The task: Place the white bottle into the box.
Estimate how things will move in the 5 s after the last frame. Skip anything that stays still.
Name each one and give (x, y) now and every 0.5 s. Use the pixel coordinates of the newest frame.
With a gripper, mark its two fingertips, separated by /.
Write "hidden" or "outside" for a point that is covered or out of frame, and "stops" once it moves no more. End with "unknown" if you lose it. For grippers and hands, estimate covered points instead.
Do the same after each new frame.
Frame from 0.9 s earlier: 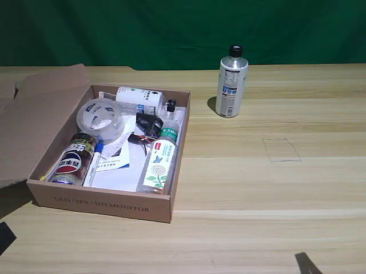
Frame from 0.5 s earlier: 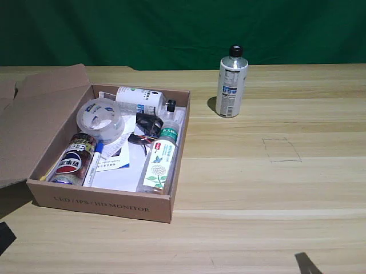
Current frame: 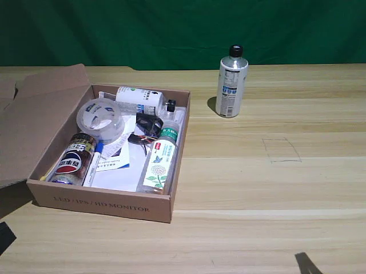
white bottle with black cap: (232, 83) (232, 83) (232, 83) (232, 83) (232, 83) (231, 83) (231, 83) (231, 82) (233, 79) (234, 77) (230, 74)
gripper: outside outside (331, 170)/outside (303, 119)/(344, 107) (258, 85)/(288, 80) (225, 77)/(253, 73) (219, 76)/(245, 73) (220, 78)/(244, 77) (220, 85)/(243, 83) (223, 83)/(246, 84) (219, 83)/(240, 82)

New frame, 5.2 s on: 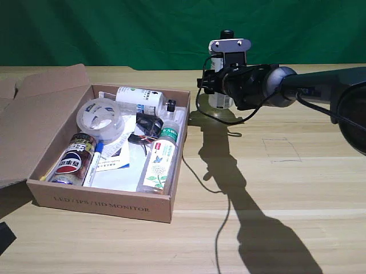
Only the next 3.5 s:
white bottle with black cap: (224, 71) (175, 68) (115, 111) (98, 140) (111, 153) (125, 167) (128, 170) (128, 170)
gripper: (212, 79)/(233, 78) (178, 75)/(202, 70) (84, 144)/(108, 133) (72, 146)/(104, 133) (75, 28)/(113, 20) outside outside outside

